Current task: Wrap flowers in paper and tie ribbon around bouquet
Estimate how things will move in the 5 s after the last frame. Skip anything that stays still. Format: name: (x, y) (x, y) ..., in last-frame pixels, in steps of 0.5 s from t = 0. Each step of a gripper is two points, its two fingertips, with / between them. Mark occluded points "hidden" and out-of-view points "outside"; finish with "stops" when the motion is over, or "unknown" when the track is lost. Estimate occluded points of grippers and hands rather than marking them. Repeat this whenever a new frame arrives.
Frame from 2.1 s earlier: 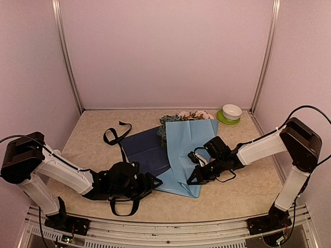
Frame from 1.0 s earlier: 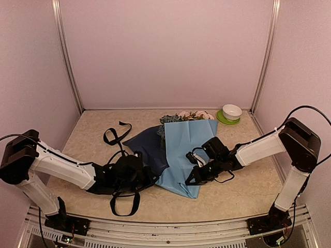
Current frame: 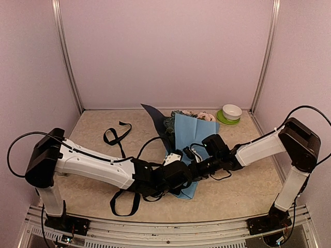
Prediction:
blue wrapping paper: (185, 148) (172, 151) (171, 153) (171, 153) (173, 153) (178, 152) (184, 151) (186, 150) (185, 150) (184, 150) (183, 153)
robot's left gripper: (175, 178)/(176, 178) (144, 182)/(154, 180) (141, 183)/(152, 177) (146, 183)/(152, 180) (142, 188)/(147, 185) (147, 188)/(149, 186) (165, 179)/(165, 179) (178, 181)/(178, 181) (179, 187)/(179, 187) (179, 189)/(179, 189) (183, 194)/(183, 194)
robot's right gripper: (180, 179)/(180, 179) (175, 181)/(175, 181) (175, 181)/(175, 181) (175, 181)/(175, 181) (175, 181)/(175, 181) (173, 185)/(173, 185) (174, 186)/(174, 186) (174, 185)/(174, 185) (178, 177)/(178, 177) (179, 150)/(179, 150) (170, 149)/(170, 149)

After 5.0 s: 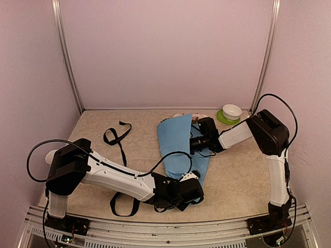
blue wrapping paper: (183, 153) (184, 153) (185, 153) (186, 153) (188, 156) stops
robot's left gripper: (183, 194)/(183, 194) (184, 195)/(184, 195) (184, 195)/(184, 195) (184, 195)/(184, 195) (180, 189)/(187, 198) (193, 182)/(199, 190) (192, 196)/(193, 197) (195, 201)/(196, 202) (195, 201)/(196, 203) (195, 201)/(196, 202) (190, 200)/(194, 205)
robot's right gripper: (170, 149)/(170, 149) (187, 129)/(187, 129) (189, 134)/(197, 139) (188, 145)/(188, 145) (196, 148)/(196, 148) (196, 152)/(196, 152) (196, 152)/(196, 152) (198, 150)/(201, 151) (207, 173)/(217, 176) (198, 177)/(203, 181) (200, 181)/(200, 181)

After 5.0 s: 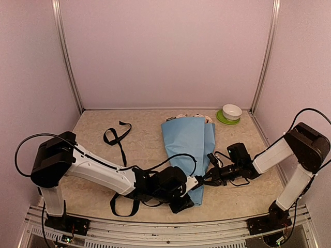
robot's left gripper: (189, 199)/(193, 205) (186, 184)/(188, 186) (171, 195)/(173, 197) (182, 166)/(187, 169) (188, 180)/(193, 184) (189, 180)/(194, 184) (190, 180)/(194, 184) (190, 180)/(194, 184) (190, 180)/(194, 184) (190, 181)/(194, 184) (176, 173)/(181, 177)
robot's right gripper: (200, 181)/(200, 181) (200, 182)/(200, 182) (200, 182)/(200, 182) (200, 182)/(200, 182) (199, 180)/(202, 181) (196, 186)/(199, 186) (193, 195)/(198, 196) (195, 197)/(199, 197) (196, 196)/(200, 197) (193, 201)/(194, 201) (196, 204)/(196, 204)

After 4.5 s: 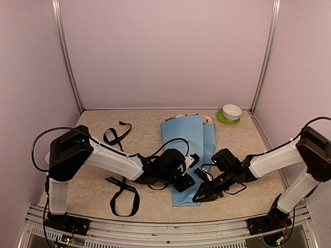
blue wrapping paper: (188, 156) (188, 156) (188, 156) (188, 156) (188, 156) (189, 156) (191, 157) (194, 159) (194, 158) (193, 156) (192, 154)
robot's left gripper: (190, 181)/(194, 184) (176, 173)/(181, 177) (152, 159)/(158, 163) (180, 181)/(185, 185) (183, 184)/(188, 189) (191, 170)/(196, 173) (195, 173)/(200, 177) (194, 173)/(200, 177) (194, 173)/(200, 177) (175, 154)/(187, 160) (107, 171)/(121, 170)
robot's right gripper: (193, 201)/(194, 201) (196, 204)/(196, 204) (196, 204)/(196, 204) (196, 204)/(196, 204) (196, 204)/(196, 204) (198, 203)/(198, 203) (201, 176)/(212, 179) (204, 173)/(214, 178) (203, 177)/(204, 179) (202, 176)/(202, 176) (202, 174)/(202, 174)

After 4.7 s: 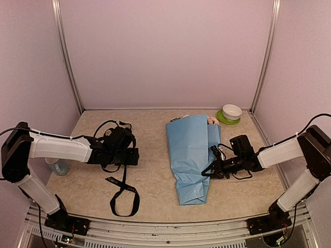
blue wrapping paper: (192, 156) (191, 152) (191, 149) (190, 146) (190, 141) (190, 137) (190, 135) (190, 134) (190, 130) (189, 128) (189, 128)
flower bunch: (194, 139) (194, 137) (193, 135) (192, 133) (192, 130) (192, 126) (192, 125) (192, 124) (192, 122) stops
black ribbon: (123, 173) (130, 176) (136, 179) (143, 183) (149, 191) (156, 199) (158, 203) (160, 205) (172, 210) (177, 207) (177, 204)
robot's left gripper: (127, 156)/(140, 157) (113, 164)/(126, 162) (129, 160)/(129, 160) (182, 163)/(182, 163) (185, 206)/(185, 207) (155, 151)/(166, 162) (151, 158)/(164, 161) (157, 169)/(157, 169) (181, 198)/(181, 198) (218, 176)/(218, 176) (224, 139)/(227, 158)
robot's right gripper: (202, 174)/(202, 174) (203, 174)/(203, 174) (202, 172)/(202, 172) (198, 161)/(198, 161) (197, 149)/(197, 149) (197, 148)/(197, 148) (197, 148)/(197, 148) (197, 146)/(197, 146) (195, 141)/(195, 141) (196, 139)/(196, 139) (196, 137)/(196, 137)

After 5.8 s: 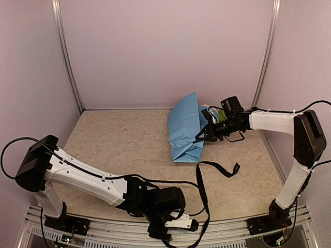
black ribbon: (177, 203) (177, 203) (177, 203) (177, 203) (177, 202) (177, 199) (177, 199) (177, 199) (178, 198) (178, 194) (174, 179)
robot's left gripper: (177, 220)/(172, 238) (169, 224)/(165, 239) (161, 208)/(160, 221) (155, 208)/(154, 222) (163, 211)/(163, 211) (155, 164)/(155, 164) (171, 188)/(171, 200) (167, 198)/(165, 210) (171, 202)/(170, 205) (164, 183)/(164, 183) (149, 153)/(149, 153)
robot's right gripper: (197, 138)/(197, 138) (197, 139)/(197, 139) (197, 139)/(197, 139) (197, 139)/(197, 139) (198, 139)/(198, 139) (198, 139)/(198, 139) (199, 138)/(199, 138) (199, 140)/(199, 140) (199, 140)/(199, 140) (199, 140)/(199, 140) (199, 145)/(199, 145)

